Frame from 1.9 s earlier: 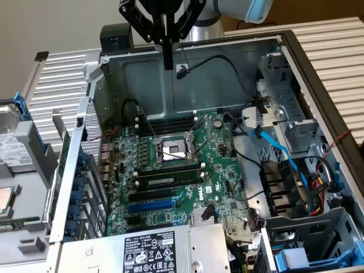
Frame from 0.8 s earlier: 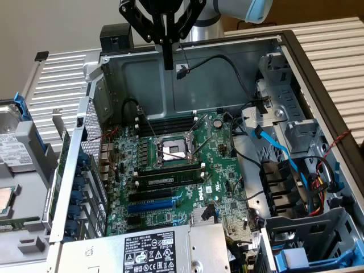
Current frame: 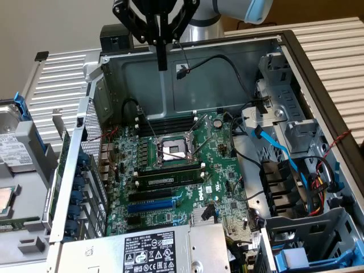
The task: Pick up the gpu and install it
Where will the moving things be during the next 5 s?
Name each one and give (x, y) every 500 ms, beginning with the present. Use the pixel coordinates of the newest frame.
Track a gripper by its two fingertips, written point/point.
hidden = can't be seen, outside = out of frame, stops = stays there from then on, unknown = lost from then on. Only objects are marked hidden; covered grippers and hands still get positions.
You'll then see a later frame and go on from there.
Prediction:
black two-finger robot gripper: (161, 71)/(165, 70) (147, 72)/(152, 71) (134, 73)/(138, 73) (122, 76)/(127, 76) (115, 78)/(120, 77) (111, 78)/(116, 78) (101, 80)/(105, 80) (90, 82)/(94, 82) (79, 84)/(84, 83) (68, 86)/(72, 85) (54, 91)/(59, 90)

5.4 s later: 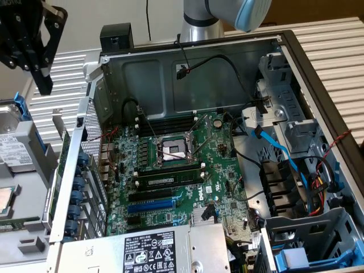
black two-finger robot gripper: (44, 95)/(49, 94) (36, 99)/(41, 97) (29, 102)/(34, 101) (26, 105)/(31, 104) (26, 106)/(30, 105) (26, 106)/(30, 105) (24, 110)/(29, 109) (22, 117)/(27, 116) (20, 125)/(25, 123) (20, 132)/(25, 131) (20, 139)/(25, 138)

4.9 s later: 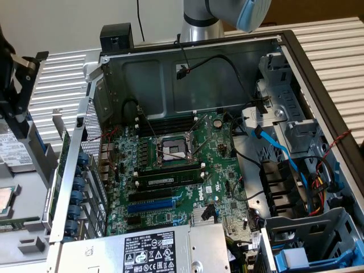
black two-finger robot gripper: (20, 139)/(25, 138) (21, 141)/(26, 140) (23, 145)/(28, 144) (21, 150)/(33, 147) (18, 154)/(40, 150) (18, 155)/(40, 150) (19, 157)/(40, 152) (18, 160)/(40, 155) (18, 164)/(39, 159) (20, 168)/(41, 163) (22, 172)/(43, 167)

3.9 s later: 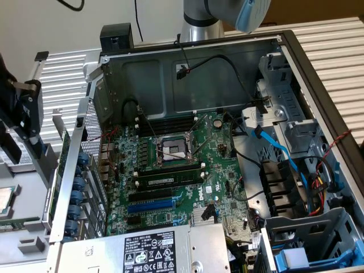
black two-finger robot gripper: (18, 163)/(39, 158) (20, 167)/(40, 162) (22, 171)/(42, 166) (23, 175)/(44, 170) (25, 179)/(46, 174) (27, 182)/(47, 176) (29, 184)/(49, 178) (30, 187)/(50, 181) (32, 189)/(51, 183) (32, 191)/(53, 185) (32, 192)/(55, 187)

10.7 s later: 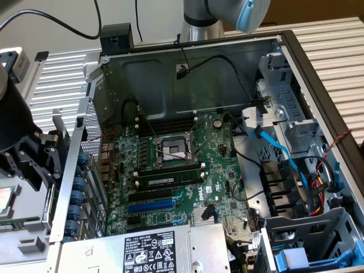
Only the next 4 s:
black two-finger robot gripper: (39, 191)/(57, 187) (40, 192)/(57, 189) (41, 195)/(57, 191) (42, 196)/(58, 192) (42, 197)/(58, 193) (42, 197)/(58, 193) (43, 197)/(57, 194) stops

